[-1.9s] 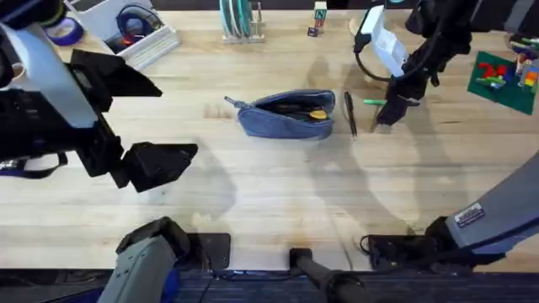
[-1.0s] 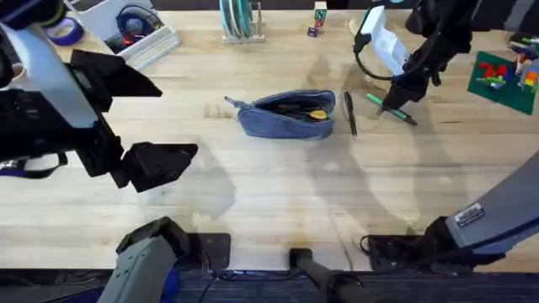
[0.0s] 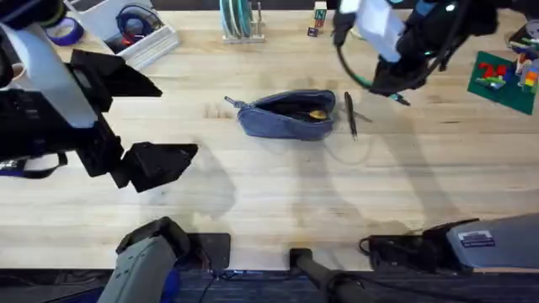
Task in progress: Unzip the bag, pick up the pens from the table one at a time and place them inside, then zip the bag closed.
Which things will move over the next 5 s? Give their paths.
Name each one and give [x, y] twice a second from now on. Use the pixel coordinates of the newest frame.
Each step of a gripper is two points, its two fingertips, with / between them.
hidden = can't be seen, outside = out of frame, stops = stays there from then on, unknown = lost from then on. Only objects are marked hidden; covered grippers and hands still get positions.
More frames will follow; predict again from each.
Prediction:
green pen: [382, 90] [335, 91] [302, 97] [294, 107] stops
robot's right gripper: [371, 86]/[371, 86] [327, 88]/[327, 88] [290, 94]/[290, 94] [287, 110]/[286, 97] [287, 108]/[288, 88] [316, 108]/[336, 73] [340, 106]/[378, 93] [356, 99]/[401, 99] [357, 106]/[398, 109] [345, 114]/[381, 116] [344, 118]/[379, 120]

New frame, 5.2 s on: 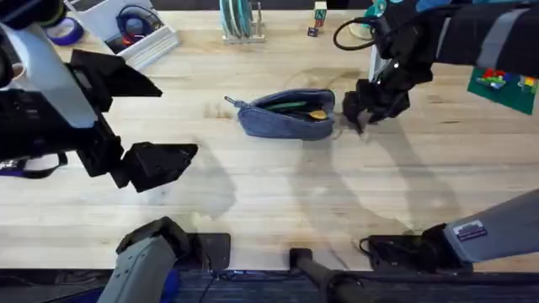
black pen: [355, 114] [360, 112] [359, 97] [347, 91] [326, 98] [306, 102] [295, 105] [293, 108] stops
robot's right gripper: [353, 118]/[369, 119] [361, 118]/[361, 118] [362, 103]/[362, 103] [352, 87]/[352, 87] [328, 102]/[328, 102] [315, 111]/[315, 111] [303, 111]/[303, 111] [304, 121]/[302, 103] [305, 113]/[306, 68] [314, 101]/[327, 46] [316, 87]/[347, 39]

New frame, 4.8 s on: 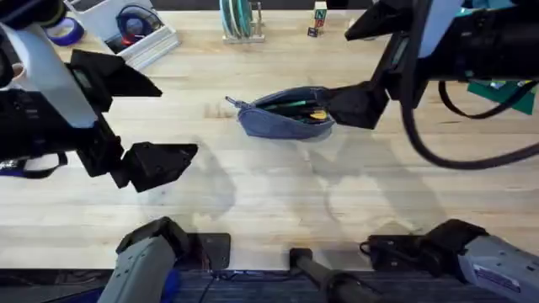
robot's left gripper: [162, 95]/[195, 141] [162, 95]/[195, 141] [162, 95]/[195, 141] [162, 95]/[195, 141] [162, 95]/[195, 141] [162, 93]/[194, 140] [183, 96]/[199, 140] [204, 103]/[211, 145] [212, 102]/[219, 136] [211, 97]/[220, 130] [222, 94]/[230, 129]
robot's right gripper: [318, 90]/[345, 37] [309, 92]/[337, 45] [277, 112]/[298, 65] [263, 108]/[283, 61] [242, 127]/[258, 82] [250, 126]/[264, 82] [253, 122]/[268, 78] [253, 122]/[268, 78] [253, 122]/[268, 78] [252, 124]/[264, 79] [251, 136]/[253, 91]

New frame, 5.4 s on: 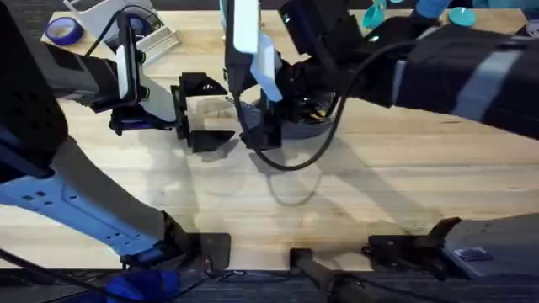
robot's left gripper: [227, 94]/[234, 129] [227, 94]/[234, 129] [227, 94]/[234, 129] [227, 94]/[234, 129] [227, 94]/[234, 129] [227, 94]/[234, 129] [227, 94]/[233, 130] [227, 95]/[233, 131] [227, 96]/[233, 131] [227, 96]/[233, 131] [240, 96]/[244, 132]
robot's right gripper: [240, 133]/[241, 89] [234, 135]/[239, 97] [232, 132]/[237, 96] [233, 129]/[237, 98] [233, 128]/[238, 98] [233, 121]/[236, 102] [234, 111]/[234, 111] [229, 109]/[229, 109] [233, 104]/[233, 104] [240, 100]/[240, 100] [240, 100]/[240, 100]

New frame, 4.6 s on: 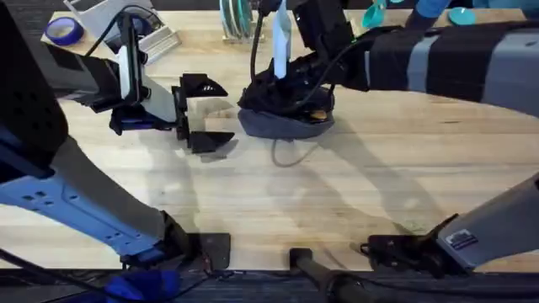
robot's left gripper: [228, 96]/[233, 131] [241, 95]/[245, 131] [245, 93]/[249, 128] [251, 95]/[253, 130] [252, 112]/[252, 112] stops
robot's right gripper: [240, 100]/[240, 100] [240, 100]/[240, 100] [240, 100]/[240, 100] [240, 100]/[240, 100] [240, 101]/[240, 101] [245, 104]/[245, 104] [257, 99]/[257, 99] [276, 99]/[276, 99] [297, 92]/[298, 92] [309, 94]/[309, 94] [327, 95]/[328, 95]

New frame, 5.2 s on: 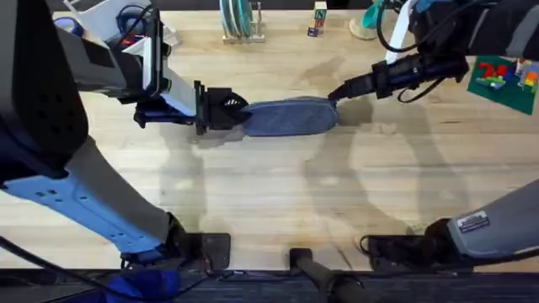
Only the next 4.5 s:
robot's left gripper: [251, 110]/[251, 110] [251, 110]/[251, 110] [251, 110]/[251, 110] [252, 110]/[252, 110] [252, 110]/[252, 111] [253, 111]/[253, 111] [252, 111]/[252, 111] [248, 92]/[252, 128] [239, 91]/[245, 119] [224, 86]/[229, 110]
robot's right gripper: [332, 95]/[332, 95] [338, 100]/[338, 100] [339, 102]/[339, 102] [340, 108]/[340, 108] [341, 109]/[341, 109] [345, 109]/[345, 109] [348, 116]/[368, 110] [349, 116]/[369, 110] [358, 113]/[382, 104] [379, 105]/[411, 92]

